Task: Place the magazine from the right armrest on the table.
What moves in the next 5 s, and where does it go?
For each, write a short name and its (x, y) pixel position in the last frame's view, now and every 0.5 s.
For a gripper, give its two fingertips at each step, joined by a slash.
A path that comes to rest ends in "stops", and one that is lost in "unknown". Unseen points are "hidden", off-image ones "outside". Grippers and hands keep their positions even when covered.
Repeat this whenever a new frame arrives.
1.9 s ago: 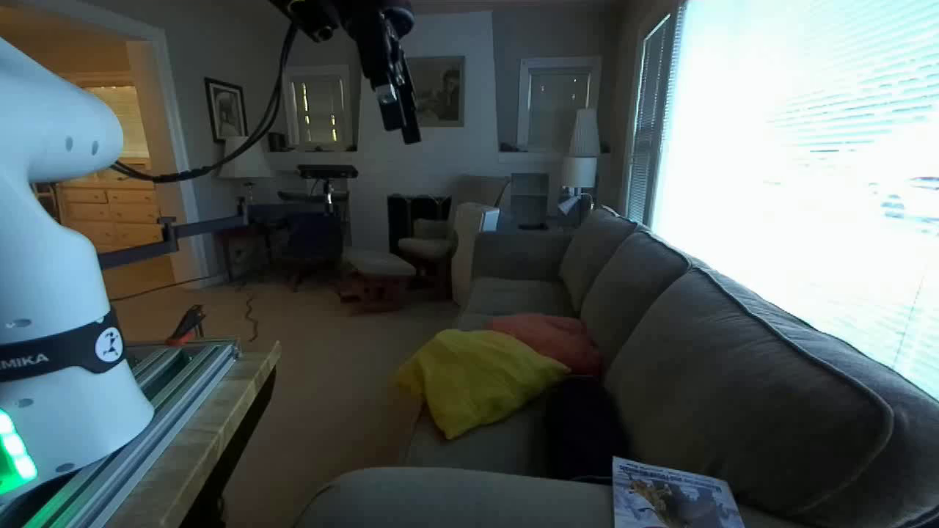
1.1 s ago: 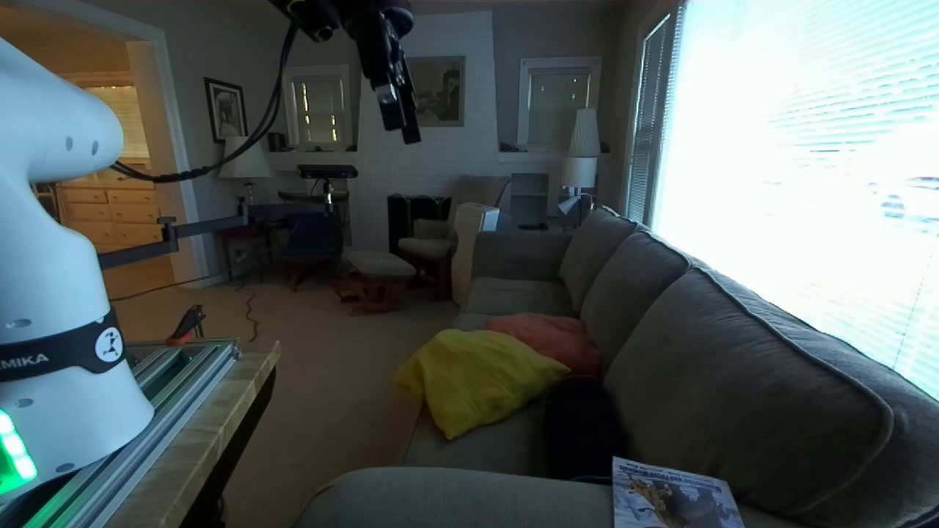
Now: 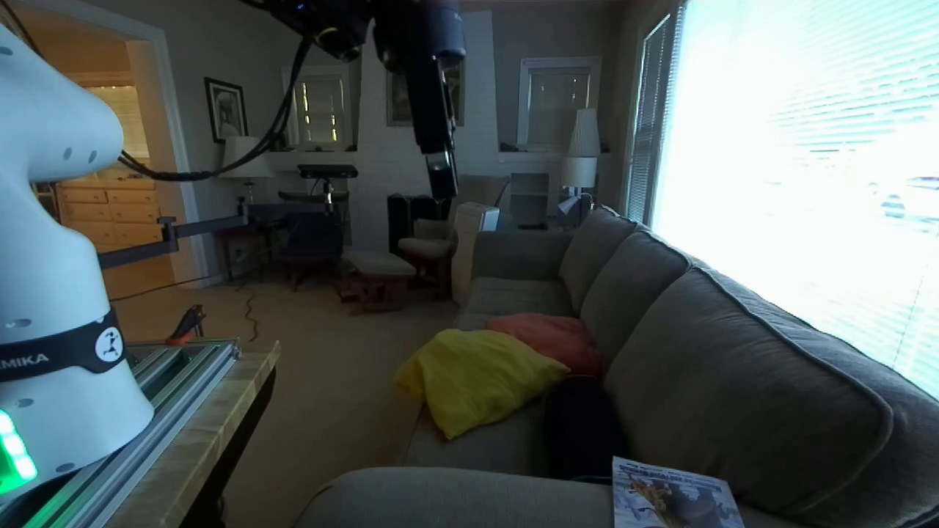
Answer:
gripper: (444, 196)/(449, 188) (483, 314)/(481, 271) (517, 386)/(519, 329) (518, 387)/(521, 330) (525, 433)/(536, 370) outside/(597, 467) outside/(605, 476) outside/(628, 505) outside outside outside

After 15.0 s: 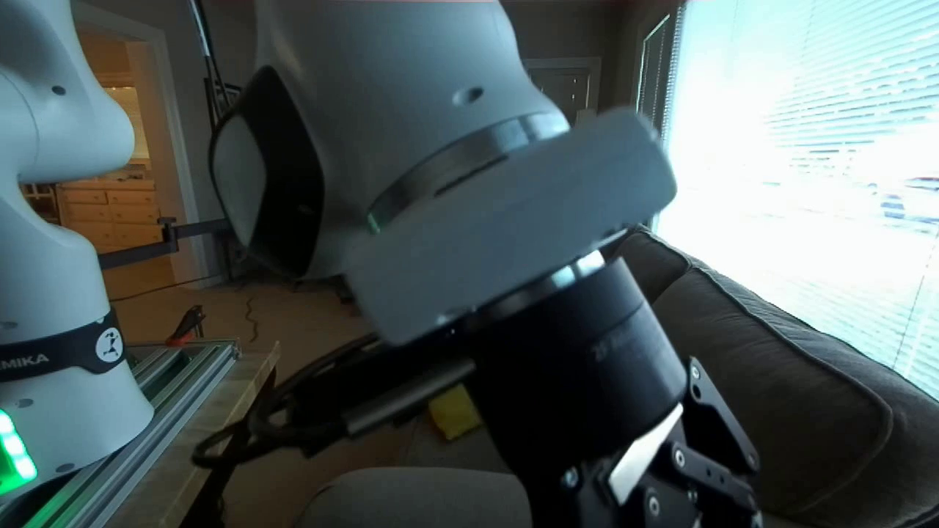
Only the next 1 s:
gripper: outside outside/(714, 472) (662, 371)/(632, 343)

